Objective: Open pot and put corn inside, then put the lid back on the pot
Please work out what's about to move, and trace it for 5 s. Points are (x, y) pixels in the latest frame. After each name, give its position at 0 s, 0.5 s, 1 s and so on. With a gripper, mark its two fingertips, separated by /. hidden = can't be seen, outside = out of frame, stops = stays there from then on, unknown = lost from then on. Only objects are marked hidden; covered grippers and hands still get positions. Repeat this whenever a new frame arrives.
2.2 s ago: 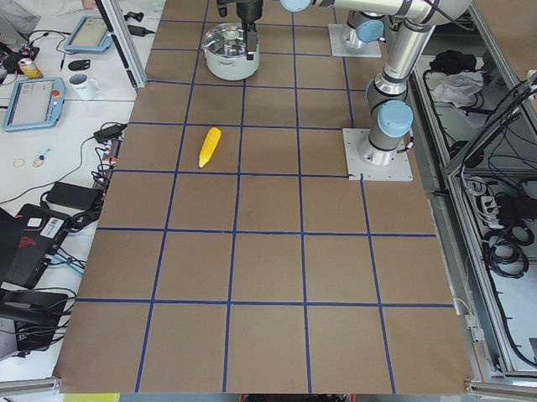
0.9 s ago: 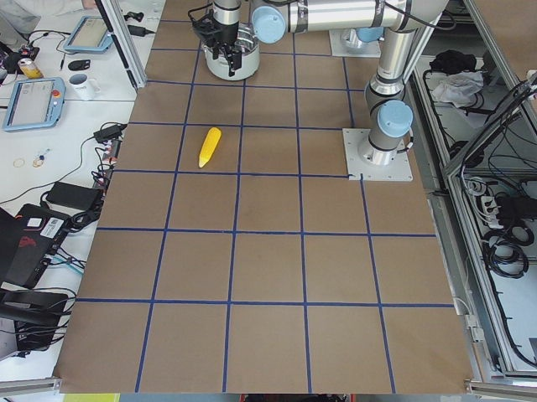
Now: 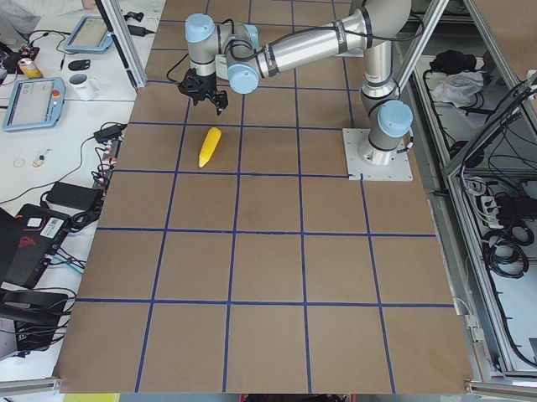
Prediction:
yellow corn cob: (210, 147) (210, 147) (210, 147) (210, 147) (210, 147) (210, 147) (210, 145) (211, 140) (213, 128) (216, 115) (217, 114)
robot's left gripper: (219, 115)/(197, 107) (219, 122)/(197, 115) (219, 128)/(198, 123) (219, 136)/(198, 131) (219, 143)/(199, 139) (222, 148)/(203, 144) (221, 149)/(208, 147) (220, 141)/(210, 139) (220, 127)/(212, 126) (224, 116)/(215, 114) (226, 114)/(217, 112)
robot's right gripper: outside outside outside outside outside outside (222, 20)/(228, 10) (223, 35)/(230, 24) (228, 38)/(234, 27) (229, 38)/(234, 28) (230, 37)/(233, 31)

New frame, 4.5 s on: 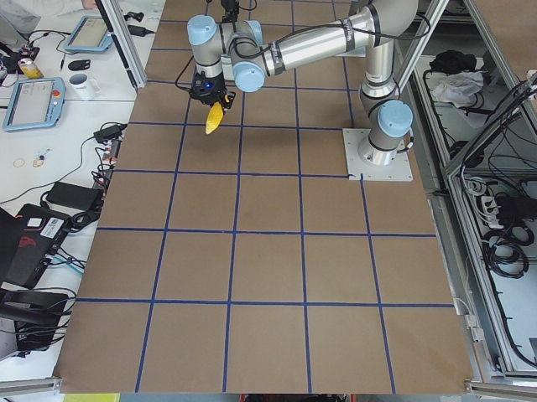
yellow corn cob: (216, 115) (217, 114) (218, 110) (220, 100) (222, 90) (225, 65) (226, 48) (227, 41) (227, 33) (229, 34) (231, 39)
robot's left gripper: (224, 115)/(215, 114) (226, 114)/(217, 112) (227, 112)/(218, 111) (227, 110)/(218, 109) (228, 99)/(219, 98) (229, 68)/(221, 67) (230, 45)/(222, 42) (227, 36)/(220, 33) (230, 28)/(223, 24) (233, 35)/(226, 32) (236, 39)/(229, 36)
robot's right gripper: (229, 38)/(234, 28) (230, 37)/(233, 31) (229, 32)/(232, 27) (232, 10)/(234, 4) outside outside stops

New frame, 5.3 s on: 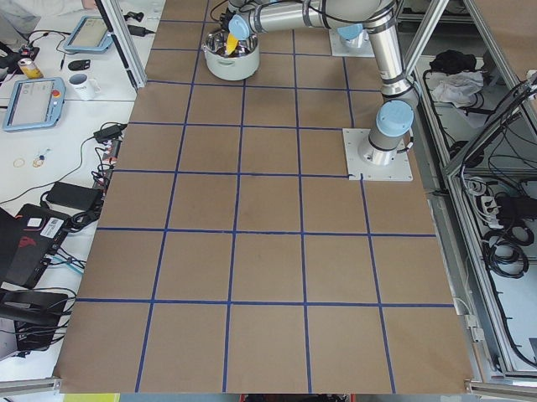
robot's left gripper: (238, 39)/(229, 36) (238, 31)/(227, 27) (244, 22)/(232, 16) (244, 23)/(232, 12) (225, 42)/(215, 25) (221, 51)/(213, 34) (227, 59)/(223, 44) (233, 60)/(230, 45) (243, 67)/(242, 52) (252, 72)/(251, 57) (253, 78)/(252, 62)
robot's right gripper: outside outside outside outside outside outside (226, 4)/outside (225, 22)/(228, 17) (228, 30)/(231, 25) (229, 34)/(232, 28) (229, 36)/(232, 30)

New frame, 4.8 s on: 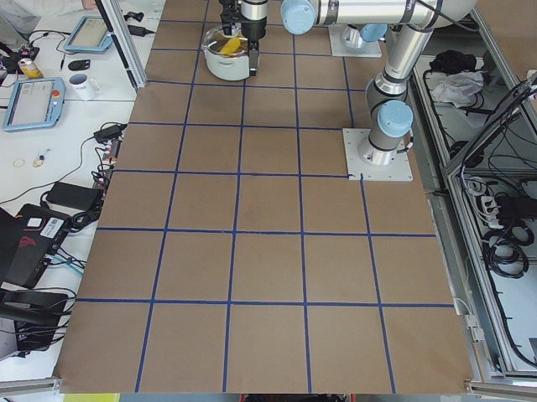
robot's right gripper: (229, 36)/(232, 30) (229, 36)/(232, 30) (228, 35)/(231, 30) (229, 36)/(232, 30) (227, 34)/(232, 25) (229, 13)/(233, 2) outside outside stops

